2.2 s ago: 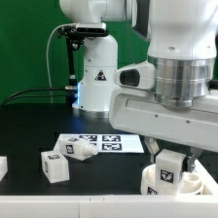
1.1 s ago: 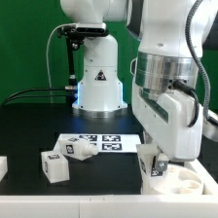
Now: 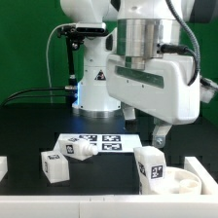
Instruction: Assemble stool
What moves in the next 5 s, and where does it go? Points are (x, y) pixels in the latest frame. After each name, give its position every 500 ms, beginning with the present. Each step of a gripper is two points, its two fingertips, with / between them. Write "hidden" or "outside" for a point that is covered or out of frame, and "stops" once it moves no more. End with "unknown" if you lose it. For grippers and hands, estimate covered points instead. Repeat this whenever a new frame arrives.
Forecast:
white stool leg: (55, 165) (55, 165) (55, 165) (55, 165) (55, 165) (55, 165) (55, 165) (55, 165) (55, 165) (56, 157) (62, 130)
gripper: (134, 131)/(155, 144) (105, 137)/(138, 145) (98, 139)/(139, 144) (78, 144)/(118, 146) (65, 150)/(103, 149) (52, 146)/(90, 144) (38, 152)/(75, 149) (36, 155)/(72, 153) (35, 166)/(71, 165) (43, 166)/(62, 166) (54, 126)/(73, 127)

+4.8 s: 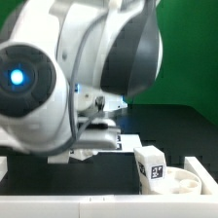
white stool leg: (58, 149) (75, 115) (101, 100) (140, 109) (178, 117) (188, 125) (191, 139) (192, 148) (193, 156) (194, 162) (195, 164)
gripper: (48, 149)/(67, 150) (53, 119)/(74, 119) (86, 95)/(108, 96) (119, 86)/(142, 87) (166, 104)/(190, 104) (173, 110)/(196, 109) (179, 123)/(201, 123) (181, 137)/(203, 137) (182, 142)/(204, 143) (184, 149)/(206, 150) (184, 154)/(206, 155)

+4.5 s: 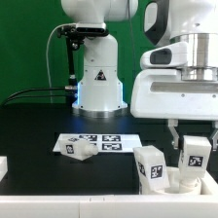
white stool leg: (194, 162) (195, 164) (196, 166) (195, 166) (194, 166) (192, 165) (187, 165) (186, 165) (187, 166) (182, 165) (186, 163)
gripper: (184, 149)/(206, 150) (184, 154)/(206, 155) (178, 154)/(212, 155) (169, 152)/(213, 154) (173, 155)/(216, 159) (184, 155)/(207, 159) (176, 155)/(194, 159) (175, 153)/(186, 160) (185, 152)/(183, 159) (186, 151)/(185, 160) (183, 131)/(204, 141)

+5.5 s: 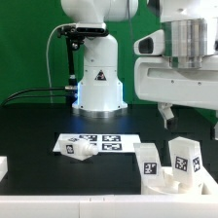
white stool leg: (186, 163) (186, 163) (186, 163) (186, 163) (187, 164) (187, 164) (188, 165) (189, 166) (192, 167) (196, 169) (195, 169)
gripper: (176, 130)/(212, 138) (174, 129)/outside (177, 133)/(209, 126) (174, 140)/(205, 133) (175, 152)/(205, 145) (177, 155)/(196, 151) (180, 153)/(201, 152) (177, 152)/(199, 155) (183, 151)/(197, 157) (191, 150)/(196, 157) (182, 143)/(213, 151)

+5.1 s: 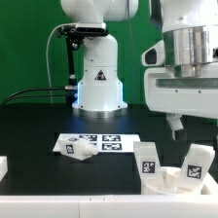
white stool leg: (194, 169) (194, 169) (194, 169) (194, 169) (194, 169) (194, 169) (192, 170) (192, 170) (190, 170) (188, 170) (187, 170)
gripper: (183, 142)/(216, 149) (177, 144)/outside (174, 146)/(216, 143) (187, 150)/(213, 142) (193, 161)/(204, 150) (189, 166)/(195, 155) (183, 162)/(196, 159) (183, 159)/(205, 161) (184, 158)/(205, 164) (186, 159)/(200, 166) (191, 159)/(195, 166)

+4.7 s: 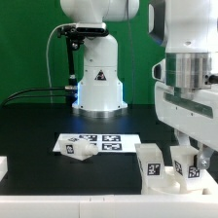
gripper: (188, 159)/(199, 166) (194, 159)/(194, 167) (193, 149)/(202, 162) (188, 138)/(215, 148) (179, 139)/outside (176, 142)/outside (178, 145)/(212, 138) (180, 159)/(202, 150) (178, 162)/(191, 156) (178, 159)/(198, 157) (180, 158)/(202, 160)

